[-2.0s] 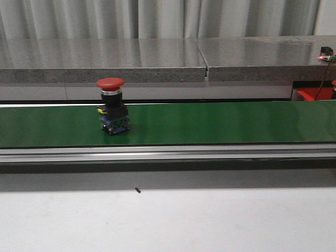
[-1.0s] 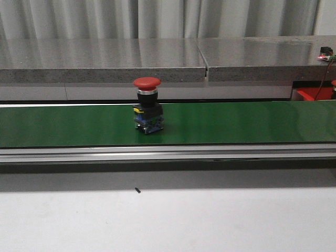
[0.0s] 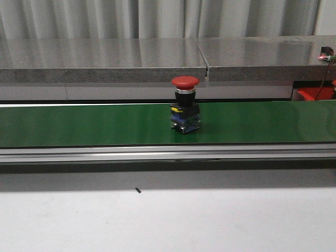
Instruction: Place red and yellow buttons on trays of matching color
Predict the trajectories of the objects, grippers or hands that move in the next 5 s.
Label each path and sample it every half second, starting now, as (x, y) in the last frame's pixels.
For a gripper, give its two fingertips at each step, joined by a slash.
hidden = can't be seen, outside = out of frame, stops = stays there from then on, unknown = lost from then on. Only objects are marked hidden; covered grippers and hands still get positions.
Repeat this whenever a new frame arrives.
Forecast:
red mushroom push button: (185, 104) (203, 104) (221, 103) (235, 96) (250, 89) hidden hidden hidden hidden hidden hidden
robot's right gripper: outside (301, 78)/outside (246, 96)/(273, 91) (228, 99)/(246, 96) (244, 83)/(261, 82) outside outside outside outside outside outside

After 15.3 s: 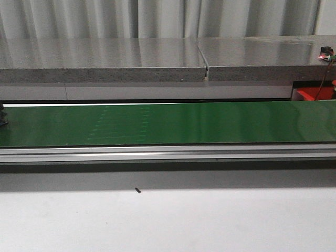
red mushroom push button: (0, 105) (9, 103) (24, 102) (41, 102) (60, 102) (78, 102) (97, 101) (115, 101) (131, 101) (150, 100) (169, 100)
red mushroom push button: hidden hidden hidden hidden hidden hidden hidden hidden hidden (2, 105) (20, 105)
robot's right gripper: outside outside outside outside outside outside outside outside outside (331, 3)/outside (227, 32)/(259, 33)

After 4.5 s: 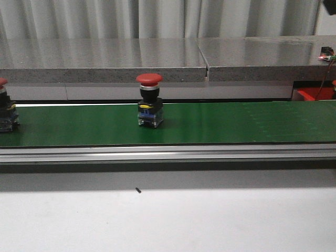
red mushroom push button: (150, 100) (169, 100) (188, 99) hidden hidden hidden hidden hidden hidden hidden hidden
red mushroom push button: (2, 105) (20, 105) (37, 104) (56, 104) (74, 104) (93, 103) (110, 103) (128, 103) (145, 102) (166, 102) (185, 102)
robot's right gripper: (331, 3)/outside (227, 32)/(259, 33) (190, 61)/(222, 65) (193, 77)/(213, 79) (249, 44)/(270, 46) outside outside outside outside outside (268, 66)/(290, 63)

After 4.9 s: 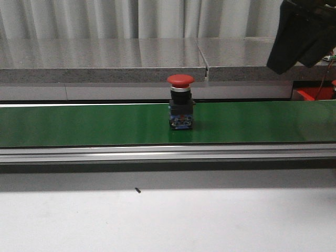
red mushroom push button: (181, 102) (202, 101) (223, 95) (238, 86) hidden hidden hidden hidden hidden hidden hidden
robot's right gripper: (279, 64)/(302, 62) (227, 91)/(248, 83) (214, 91)/(226, 87) (290, 62)/(309, 62) outside outside outside outside outside outside outside

